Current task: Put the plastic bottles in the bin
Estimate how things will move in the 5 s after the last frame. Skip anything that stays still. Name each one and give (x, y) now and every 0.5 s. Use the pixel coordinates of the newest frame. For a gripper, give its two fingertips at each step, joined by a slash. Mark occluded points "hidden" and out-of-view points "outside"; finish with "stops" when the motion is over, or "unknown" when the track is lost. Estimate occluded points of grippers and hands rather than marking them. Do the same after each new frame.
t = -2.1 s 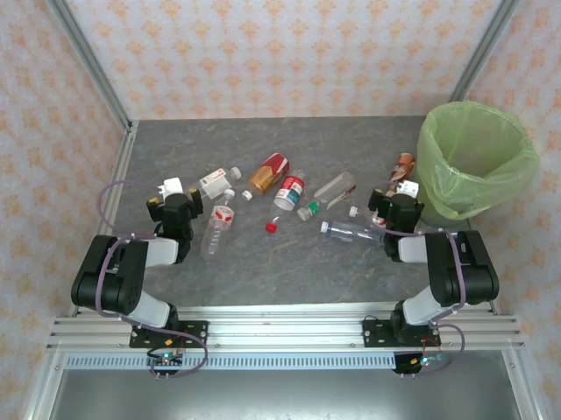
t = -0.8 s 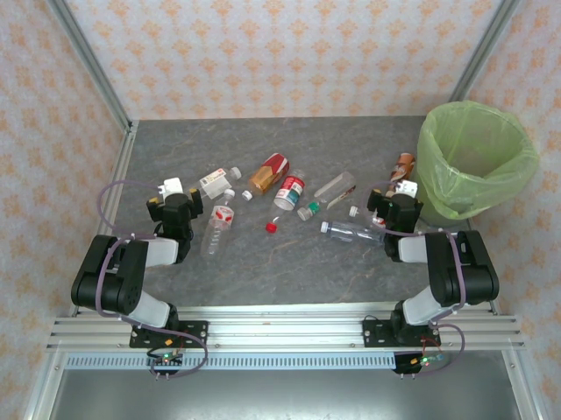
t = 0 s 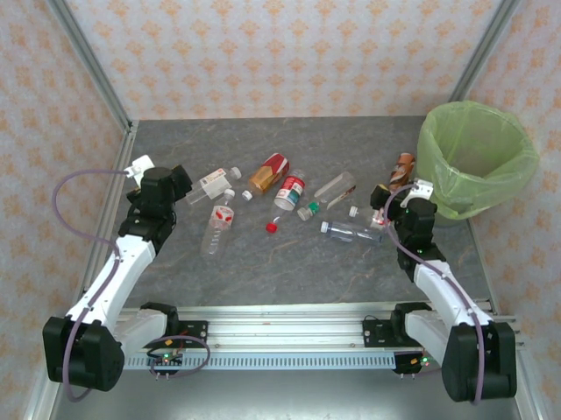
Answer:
clear bottle with red and white label: (218, 224) (218, 224) (218, 224) (219, 224) (225, 221) (238, 215) (276, 194) (295, 195) (299, 197) (308, 200) (328, 172)
left gripper: (143, 182)/(181, 169) (194, 206)/(224, 216) (204, 223)/(232, 237) (207, 231)/(234, 243) (213, 230)/(237, 241) (224, 226)/(246, 237) (258, 209)/(276, 222) (276, 208)/(292, 222) (279, 210)/(296, 224) (267, 206)/(295, 231) (214, 211)/(253, 215)
right gripper: (380, 186)/(415, 198) (372, 197)/(408, 201) (371, 194)/(406, 197) (368, 191)/(402, 192) (358, 182)/(391, 182) (344, 173)/(375, 175) (313, 161)/(339, 173) (307, 159)/(325, 176) (310, 161)/(326, 175) (321, 162)/(336, 175) (347, 137)/(362, 151)

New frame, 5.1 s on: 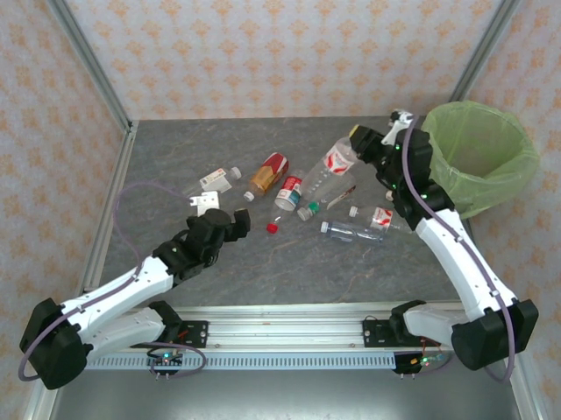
clear bottle with red and white label: (332, 165) (387, 114) (456, 102) hidden hidden hidden hidden hidden (449, 175) stops
brown coffee bottle: (400, 175) (400, 175) (400, 175) (400, 175) (399, 175) (397, 174) (395, 173) (385, 171) (386, 171) stops
left gripper: (202, 213)/(243, 211) (186, 224)/(232, 210) (185, 226)/(231, 210) (183, 228)/(230, 211) (184, 229)/(231, 212) (186, 230)/(231, 213) (187, 231)/(232, 214) (188, 227)/(232, 212) (195, 184)/(234, 179) (208, 175)/(244, 179) (216, 178)/(252, 185)
right gripper: (352, 131)/(368, 144) (415, 85)/(435, 96) (472, 90)/(487, 92) (463, 125)/(481, 128) (454, 143)/(477, 149) (447, 144)/(486, 154) (440, 145)/(496, 160) (436, 138)/(493, 154) (370, 156)/(412, 159) (338, 214)/(364, 194) (337, 236)/(357, 206)

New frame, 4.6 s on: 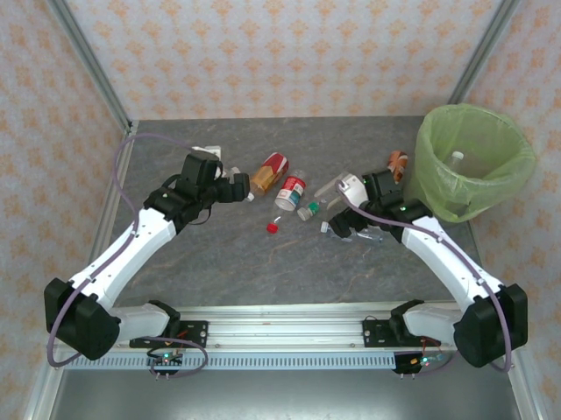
blue-tinted clear bottle: (353, 233) (353, 233) (353, 233) (352, 233) (350, 237) (348, 237) (343, 224) (339, 205) (346, 175) (378, 147) (434, 132)
left gripper: (211, 176)/(246, 181) (217, 178)/(253, 186) (227, 180)/(261, 193) (235, 182)/(266, 198) (229, 181)/(264, 192) (224, 180)/(261, 189) (220, 180)/(258, 184) (218, 179)/(257, 179) (226, 176)/(266, 175) (230, 175)/(269, 172) (228, 177)/(267, 177)
right gripper: (334, 228)/(358, 202) (337, 238)/(357, 207) (338, 243)/(354, 212) (340, 249)/(352, 218) (340, 246)/(350, 224) (339, 242)/(350, 225) (334, 228)/(348, 213) (328, 208)/(345, 196) (330, 175)/(354, 171) (362, 145)/(387, 144) (419, 126)/(443, 130)

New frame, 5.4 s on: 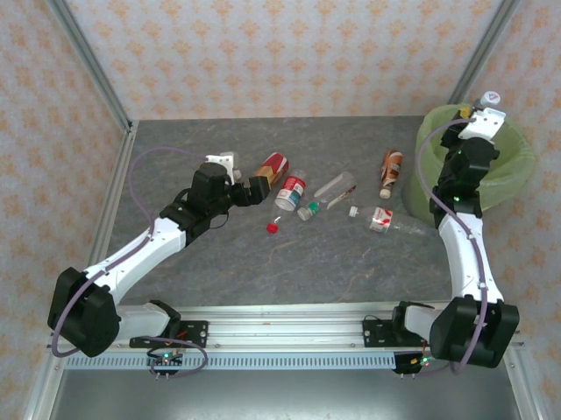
left gripper: (226, 179)/(266, 180) (225, 180)/(265, 181) (225, 180)/(264, 181) (225, 180)/(265, 181) (221, 178)/(260, 179) (216, 172)/(254, 175) (206, 167)/(239, 174) (193, 170)/(219, 179) (188, 168)/(210, 178) (190, 165)/(212, 175) (193, 161)/(213, 171)
right gripper: (464, 111)/(487, 118) (461, 126)/(484, 131) (458, 139)/(482, 144) (451, 150)/(484, 157) (440, 147)/(500, 156) (436, 136)/(499, 145) (421, 126)/(475, 133) (383, 127)/(420, 130) (360, 131)/(394, 132) (358, 132)/(392, 132) (357, 132)/(389, 132)

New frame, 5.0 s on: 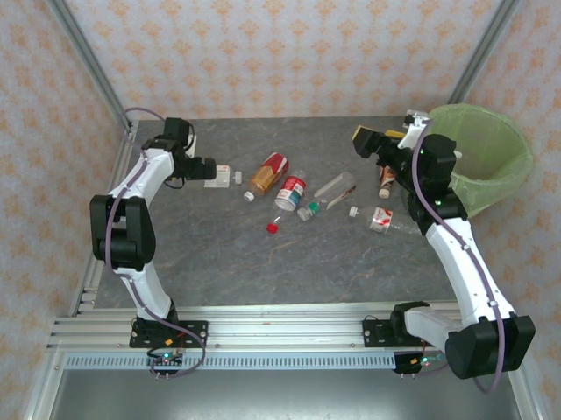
square clear bottle with white label: (210, 176) (210, 176) (210, 176) (211, 175) (212, 174) (210, 174) (212, 174) (231, 174) (264, 175) (295, 178) (307, 182)
left gripper: (193, 161)/(213, 171) (205, 178)/(239, 157) (212, 192)/(236, 161) (214, 193)/(238, 164) (212, 191)/(234, 172) (210, 190)/(232, 178) (211, 189)/(234, 182) (226, 189)/(250, 188) (255, 190)/(277, 195) (282, 193)/(302, 202) (292, 195)/(310, 207)
right gripper: (357, 132)/(389, 132) (355, 140)/(388, 139) (357, 145)/(389, 143) (356, 146)/(388, 145) (355, 148)/(387, 147) (342, 154)/(372, 152) (321, 160)/(349, 155) (317, 154)/(344, 155) (309, 151)/(334, 160) (298, 156)/(322, 166) (297, 158)/(321, 170)

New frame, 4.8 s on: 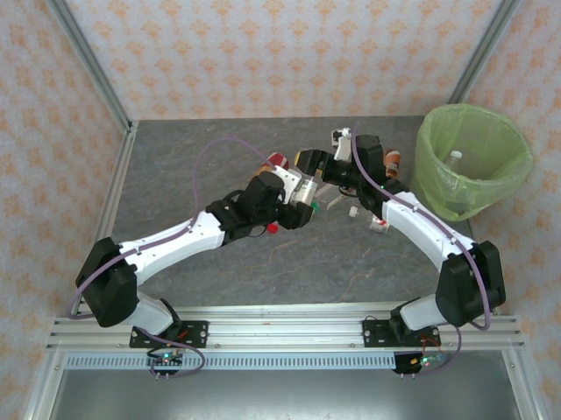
square clear bottle with white label: (307, 182) (308, 182) (310, 183) (317, 184) (339, 172) (366, 156) (424, 129) (458, 120) (456, 128) hidden hidden
left gripper: (292, 195)/(310, 207) (292, 194)/(311, 207) (288, 190)/(313, 208) (274, 182)/(303, 200) (248, 185)/(284, 191) (218, 190)/(263, 181) (210, 192)/(258, 180) (211, 194)/(259, 182) stops
right gripper: (296, 157)/(321, 171) (299, 158)/(321, 170) (303, 158)/(324, 170) (313, 158)/(333, 170) (340, 147)/(360, 159) (372, 133)/(391, 145) (437, 108)/(448, 127) (473, 98)/(481, 117) (468, 103)/(480, 118) (470, 116)/(481, 130) (460, 130)/(476, 141)

